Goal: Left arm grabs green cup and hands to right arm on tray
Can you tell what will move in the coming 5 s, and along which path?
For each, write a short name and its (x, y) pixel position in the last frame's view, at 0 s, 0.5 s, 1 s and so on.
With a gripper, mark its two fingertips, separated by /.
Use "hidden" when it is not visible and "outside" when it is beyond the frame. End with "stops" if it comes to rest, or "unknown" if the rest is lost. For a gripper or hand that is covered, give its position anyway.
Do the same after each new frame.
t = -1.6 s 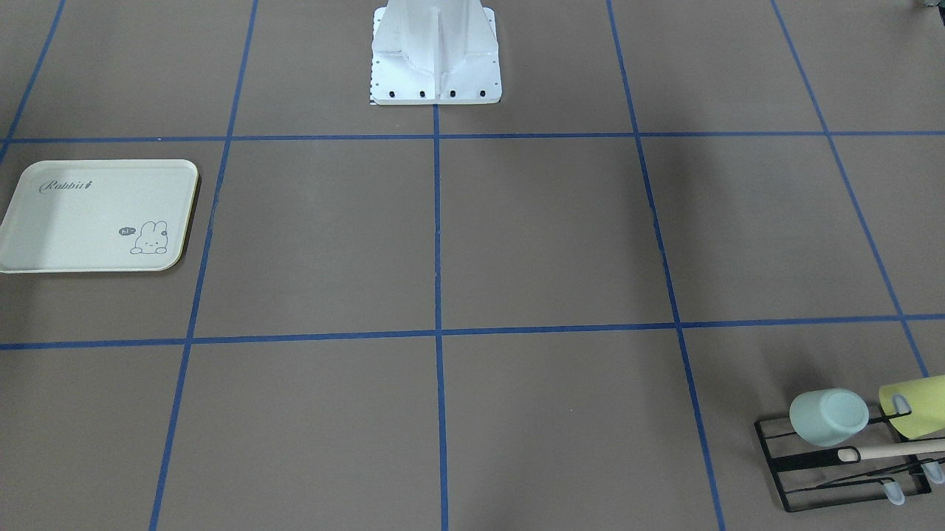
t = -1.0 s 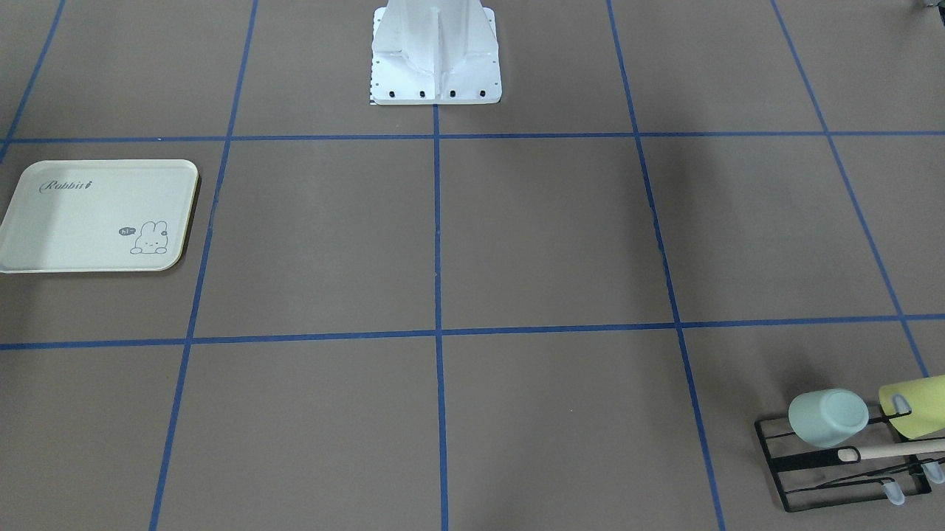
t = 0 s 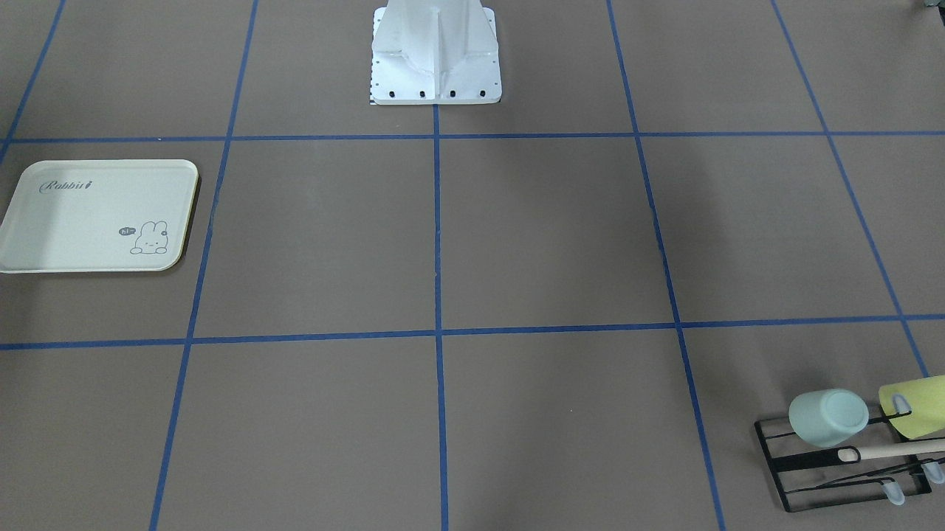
robot's left gripper: outside outside/(910, 235) outside/(884, 280) (903, 308)/(843, 320) (877, 345)/(816, 363) (876, 394)/(814, 413) (869, 406)/(807, 424) (872, 404)/(808, 421) (874, 406)/(811, 423) (867, 406)/(804, 423) (863, 407)/(803, 424)

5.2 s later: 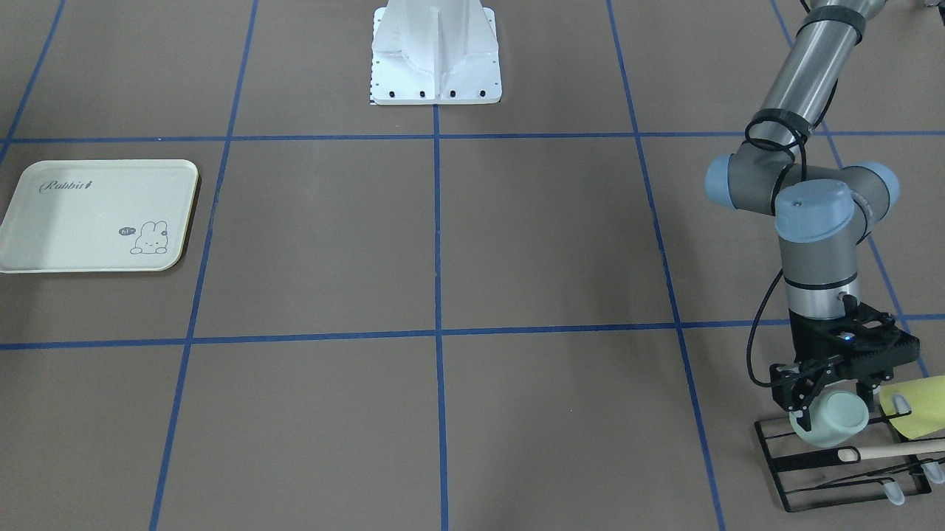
pale green cup: (828, 416) (829, 417) (832, 418) (839, 420) (842, 420) (845, 419) (856, 413) (876, 403) (896, 392) (898, 381) (847, 361)
robot's left gripper: (861, 408)/(804, 424) (865, 409)/(806, 424) (868, 413)/(814, 426) (875, 418)/(828, 430) (880, 420)/(833, 432) (878, 417)/(830, 429) (887, 412)/(839, 422) (915, 400)/(863, 408) (944, 393)/(892, 400) outside/(898, 383) (908, 362)/(865, 375)

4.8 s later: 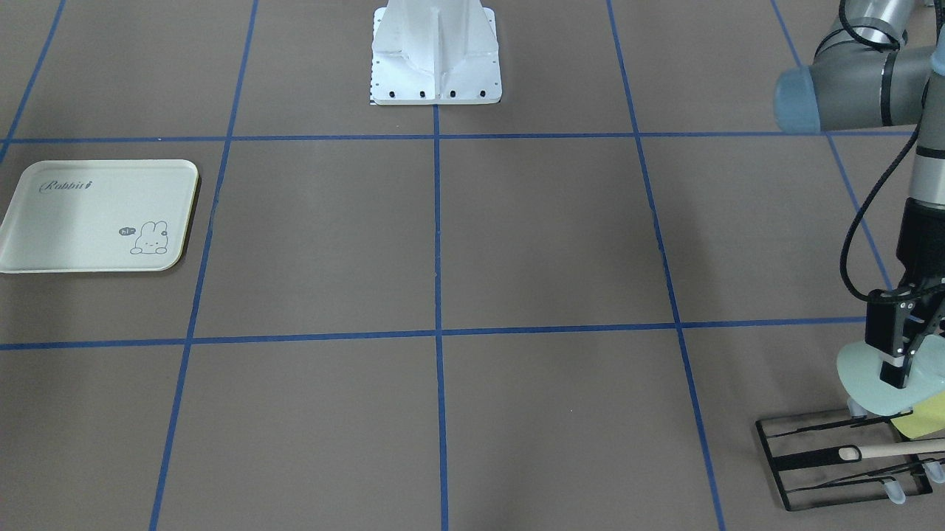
pale green cup: (890, 375) (786, 341) (682, 308) (577, 275) (539, 230) (501, 185) (474, 153) (456, 133) (440, 113) (433, 109) (427, 105)
robot's left gripper: (940, 369)/(891, 380) (824, 342)/(791, 355) (714, 311)/(690, 323) (612, 273)/(597, 284) (556, 238)/(555, 245) (519, 197)/(529, 205) (484, 149)/(488, 159) (466, 130)/(467, 139) (458, 124)/(459, 135) (453, 121)/(455, 133) (445, 116)/(445, 128)
robot's right gripper: outside outside (66, 297)/(2, 310) (169, 278)/(117, 296) (271, 233)/(232, 259) (334, 176)/(307, 216) (354, 138)/(329, 185) (370, 111)/(344, 160) (386, 96)/(361, 146) stops

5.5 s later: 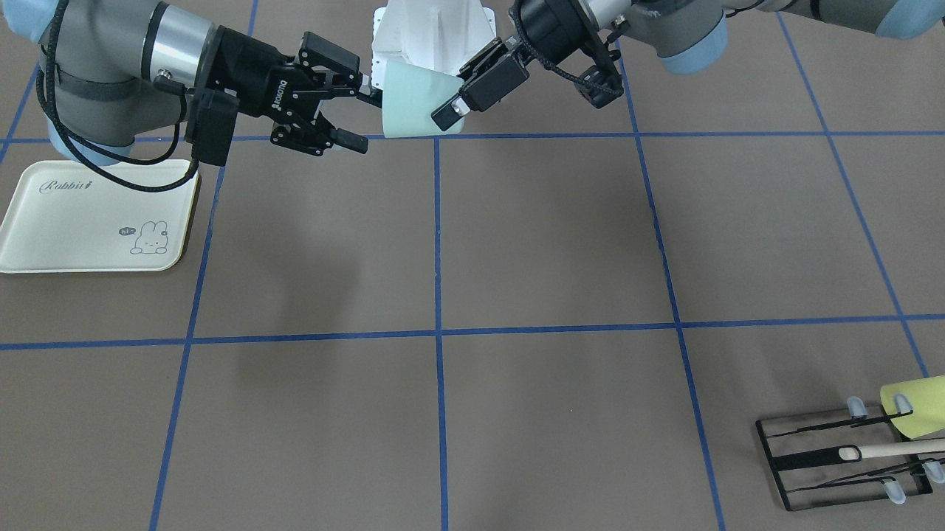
pale green cup: (421, 100) (414, 96) (407, 92) (400, 89) (402, 92) (404, 95) (406, 99) (403, 104) (355, 155) (300, 213) (227, 227)
robot's left gripper: (441, 110)/(440, 122) (436, 106)/(435, 119) (423, 98)/(421, 110) (423, 99)/(420, 111) (423, 101)/(421, 114) (423, 102)/(421, 116) (428, 101)/(425, 118) (430, 100)/(427, 118) (435, 105)/(430, 121) (451, 119)/(440, 127) (486, 148)/(465, 148)
robot's right gripper: (389, 103)/(367, 146) (392, 106)/(374, 141) (393, 106)/(377, 139) (393, 111)/(380, 137) (392, 114)/(383, 132) (392, 111)/(385, 125) (389, 118)/(388, 120) (386, 121)/(385, 123) (362, 161)/(361, 163) (280, 225)/(279, 227) (194, 281)/(192, 282)

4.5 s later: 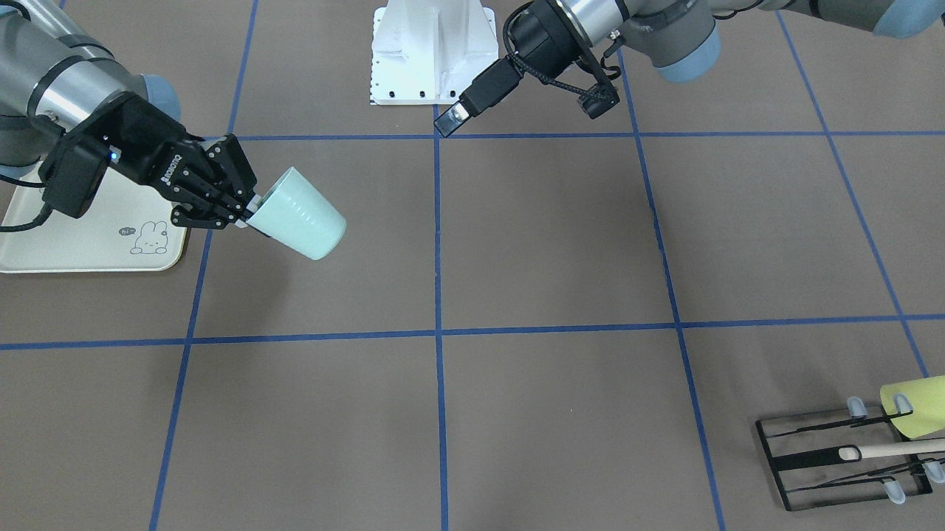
pale green cup: (298, 215) (224, 228) (149, 240) (94, 243) (91, 220) (90, 210) stops
robot's left gripper: (452, 120)/(441, 128) (487, 149)/(466, 149) (540, 163)/(502, 163) (620, 170)/(570, 174) (665, 172)/(610, 179) (684, 178)/(628, 187) (690, 180)/(634, 189) (694, 181)/(638, 191) (722, 185)/(663, 195) (825, 199)/(756, 207) outside/(879, 184)
robot's right gripper: (277, 227)/(275, 229) (191, 282)/(189, 284) (107, 278)/(105, 279) (62, 249)/(60, 250) (70, 228)/(68, 229) (70, 220)/(68, 220) (72, 214)/(70, 215) (84, 206)/(52, 219) (66, 188)/(11, 210) outside outside

